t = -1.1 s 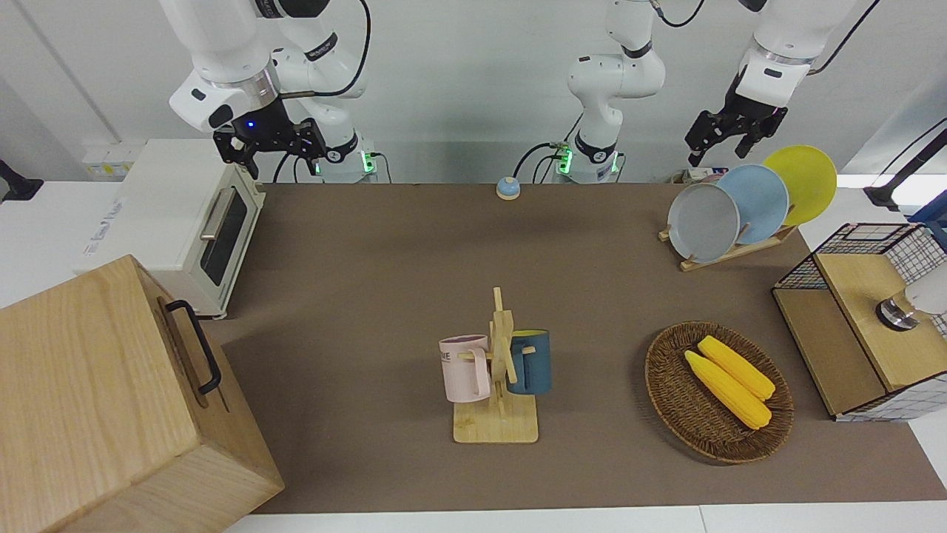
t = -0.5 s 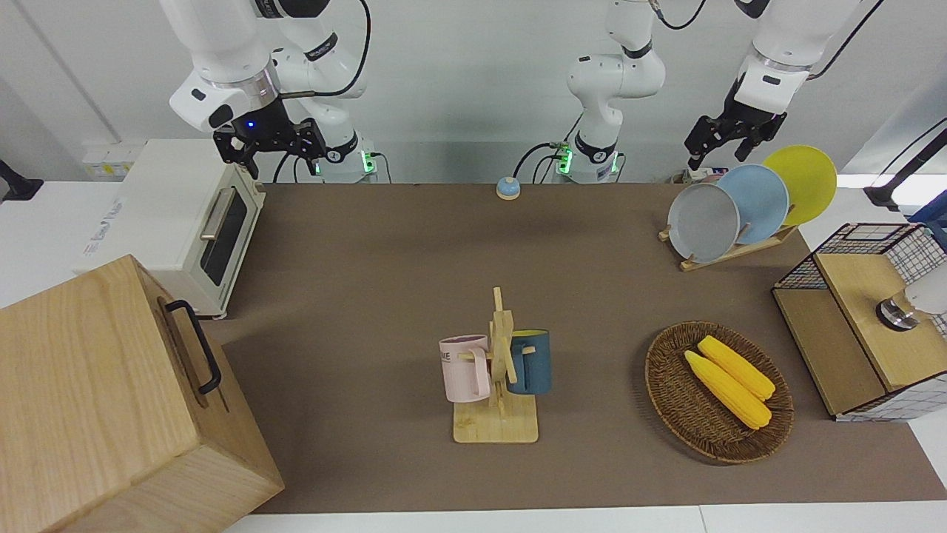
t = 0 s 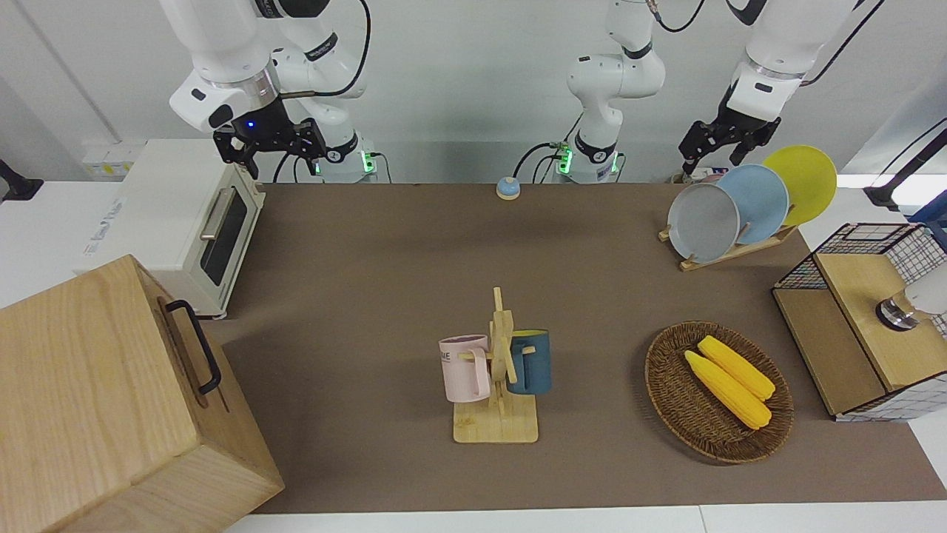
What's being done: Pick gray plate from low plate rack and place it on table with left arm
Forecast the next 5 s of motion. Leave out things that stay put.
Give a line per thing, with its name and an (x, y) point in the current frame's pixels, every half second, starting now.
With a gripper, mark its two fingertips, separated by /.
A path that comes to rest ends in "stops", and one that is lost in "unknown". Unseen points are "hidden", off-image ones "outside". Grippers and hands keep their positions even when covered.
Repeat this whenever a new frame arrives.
gray plate: (703, 222) (703, 222) (703, 222) (703, 222) (703, 222) (706, 219) (711, 213) (704, 207) (688, 207) (643, 225) (609, 240)
right gripper: (687, 173)/(734, 164) (687, 177)/(735, 167) (697, 200)/(743, 187) (700, 204)/(733, 194) (706, 201)/(715, 197) (707, 198)/(715, 194) (712, 190)/(720, 186) (708, 182)/(715, 178) (695, 180)/(703, 177) (663, 202)/(665, 195) (634, 220)/(632, 211)

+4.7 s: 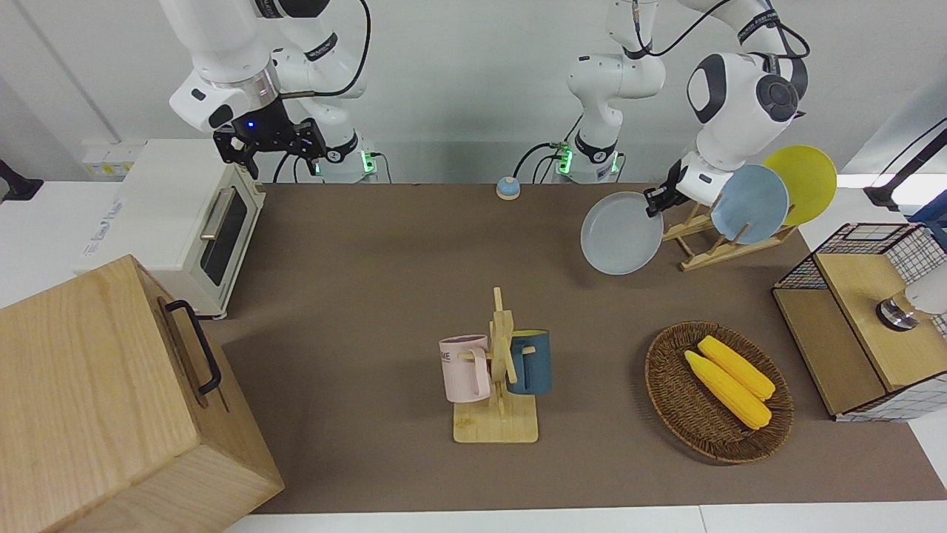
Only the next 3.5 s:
gray plate: (621, 234) (602, 242) (595, 246) (588, 251) (579, 259) (576, 265) stops
right gripper: (648, 213)/(647, 204) (627, 223)/(624, 214) (619, 227)/(615, 218) (612, 234)/(608, 225) (604, 243)/(601, 234) (597, 247)/(594, 237) (612, 247)/(606, 234) (638, 240)/(631, 226)

